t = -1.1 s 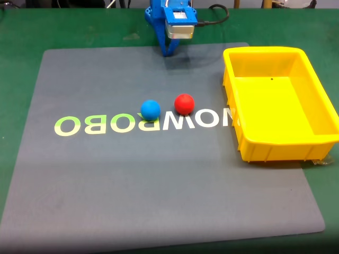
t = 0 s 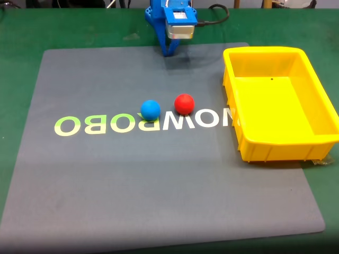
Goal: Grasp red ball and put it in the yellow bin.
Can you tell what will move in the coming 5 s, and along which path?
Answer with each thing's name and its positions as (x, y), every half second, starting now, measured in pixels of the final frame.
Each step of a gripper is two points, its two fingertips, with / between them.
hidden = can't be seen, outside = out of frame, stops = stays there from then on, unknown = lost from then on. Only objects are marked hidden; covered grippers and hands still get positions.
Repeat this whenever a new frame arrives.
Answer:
blue gripper: (165, 56)/(169, 56) (165, 56)/(169, 56) (165, 57)/(187, 56) (162, 58)/(189, 57) (160, 70)/(188, 69) (160, 82)/(189, 82) (162, 91)/(193, 91) (164, 101)/(196, 100) (166, 107)/(198, 106) (168, 111)/(200, 109) (171, 112)/(197, 111)

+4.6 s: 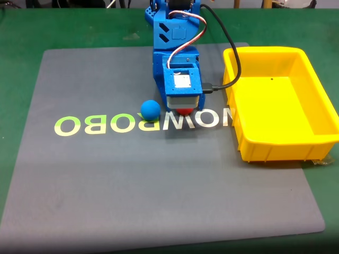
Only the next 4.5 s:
red ball: (184, 104) (184, 103) (183, 101) (210, 72) (258, 51) (283, 66) (280, 92) (278, 93) (276, 92) (274, 92)
blue gripper: (168, 112)/(201, 110) (172, 112)/(196, 111) (176, 113)/(191, 112) (201, 84)/(221, 83) (251, 64)/(269, 61) (277, 58)/(304, 47) (265, 39)/(302, 22) (208, 35)/(227, 28) (172, 48)/(177, 47) (167, 56)/(172, 56)

